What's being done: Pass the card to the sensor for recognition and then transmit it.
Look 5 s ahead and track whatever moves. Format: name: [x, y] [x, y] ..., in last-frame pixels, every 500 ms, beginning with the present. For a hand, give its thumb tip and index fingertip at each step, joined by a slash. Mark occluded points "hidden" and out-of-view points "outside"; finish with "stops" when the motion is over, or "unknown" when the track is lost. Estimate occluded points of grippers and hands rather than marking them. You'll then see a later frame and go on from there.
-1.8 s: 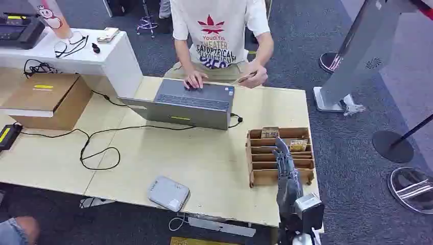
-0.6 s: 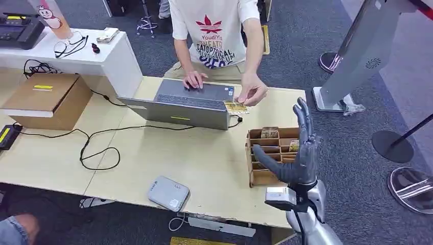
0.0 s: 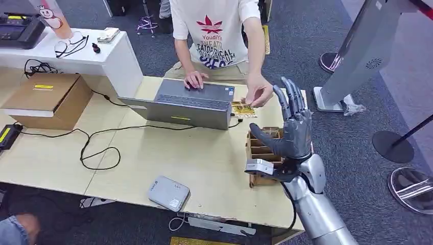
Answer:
yellow printed card: [244, 110] [254, 112] [259, 112] [265, 112] [271, 112] [235, 162] [202, 207] [181, 227] [172, 217] [163, 208] [177, 196]
robot hand: [252, 125]/[275, 87] [260, 124]/[277, 89] [267, 121]/[279, 95] [273, 118]/[281, 101] [279, 115]/[283, 106] [243, 158]/[244, 149] [209, 197]/[209, 188] [188, 216]/[186, 208] [178, 208]/[177, 200] [169, 200]/[168, 192] [182, 190]/[182, 183]
human hand on the right: [248, 102]/[252, 106] [257, 104]/[262, 107] [272, 109]/[280, 116] [286, 114]/[298, 124] [301, 119]/[317, 133] [288, 118]/[303, 126] [277, 120]/[292, 123] [272, 129]/[288, 132] [260, 125]/[278, 131] [248, 122]/[269, 129] [250, 99]/[258, 101]

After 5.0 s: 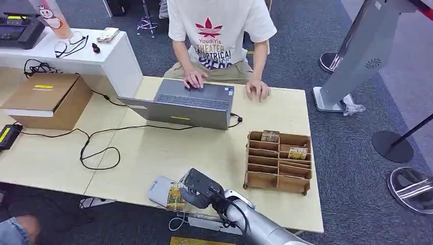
yellow printed card: [177, 196] [187, 193] [194, 191] [193, 192] [190, 194] [186, 176] [214, 125] [263, 62] [265, 54] [264, 83] [265, 98]
robot hand: [182, 190]/[182, 183] [191, 188]/[191, 182] [199, 186]/[199, 181] [197, 186]/[197, 181] [194, 187]/[194, 182] [193, 170]/[193, 163] [224, 122]/[225, 114] [275, 62]/[279, 54] [271, 60]/[275, 50] [251, 97]/[273, 70] [247, 118]/[284, 83]
human hand on the left: [208, 76]/[202, 87] [208, 77]/[202, 88] [197, 79]/[191, 89] [153, 89]/[146, 93] [149, 94]/[139, 96] [150, 93]/[140, 95] [150, 90]/[141, 94] stops
human hand on the right: [250, 99]/[258, 101] [249, 98]/[256, 102] [248, 98]/[255, 102] [248, 98]/[255, 102] [248, 98]/[255, 102] [249, 98]/[255, 102] [249, 91]/[254, 95] [252, 84]/[257, 87] [257, 57]/[250, 66] [260, 87]/[260, 92] [262, 102]/[267, 105]

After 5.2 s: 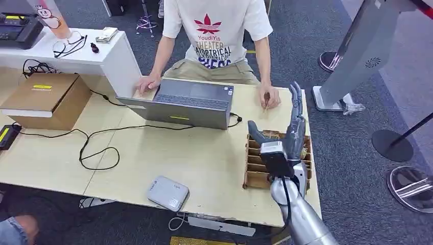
yellow printed card: [266, 101] [265, 99] [268, 89] [269, 99] [266, 106] [264, 103] [263, 100] [260, 99] [260, 99] [262, 104] [260, 108]
pale printed card: hidden hidden [293, 177] [293, 177] [293, 177] [293, 177] [293, 177] [293, 177] [295, 177] [295, 171] [303, 133]
robot hand: [250, 122]/[292, 86] [277, 157]/[318, 125] [286, 175]/[314, 143] [298, 182]/[299, 178] [296, 191]/[301, 173] [294, 188]/[298, 174] [292, 186]/[294, 174] [294, 182]/[294, 175] [296, 179]/[298, 174] [296, 173]/[298, 168] [306, 138]/[308, 132]
human hand on the left: [150, 87]/[141, 93] [188, 70]/[186, 77] [192, 77]/[187, 86] stops
human hand on the right: [263, 105]/[268, 107] [262, 104]/[267, 104] [263, 91]/[271, 89] [265, 100]/[273, 101] [264, 103]/[269, 104] [263, 100]/[268, 100] [262, 97]/[267, 96] [260, 95]/[265, 93] [260, 95]/[265, 93] [262, 101]/[269, 101] [263, 104]/[271, 107]

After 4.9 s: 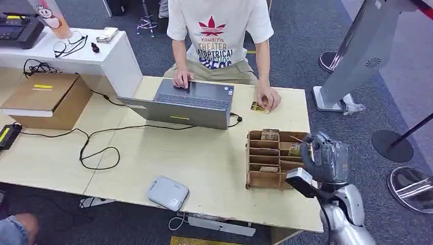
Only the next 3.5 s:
yellow printed card: [260, 108] [260, 108] [260, 108] [260, 108] [260, 108] [261, 108] [266, 109] [277, 107]
pale printed card: [300, 140] [317, 107] [281, 86] hidden hidden [259, 98] stops
robot hand: [303, 144]/[305, 139] [318, 111]/[319, 104] [282, 89]/[284, 81] [261, 105]/[267, 77] [248, 125]/[263, 83] [246, 151]/[276, 110] [245, 181]/[275, 141] [245, 190]/[273, 149]
human hand on the left: [192, 77]/[186, 87] [191, 77]/[186, 87] [191, 77]/[186, 87] [192, 77]/[186, 87] [192, 77]/[186, 87] [194, 77]/[188, 87] [202, 75]/[198, 87] [202, 75]/[198, 89]
human hand on the right: [260, 104]/[268, 109] [275, 102]/[285, 102] [277, 83]/[267, 91] [272, 80]/[273, 85] [267, 83]/[274, 89] [264, 97]/[270, 104] [268, 106]/[275, 111] [279, 104]/[283, 106]

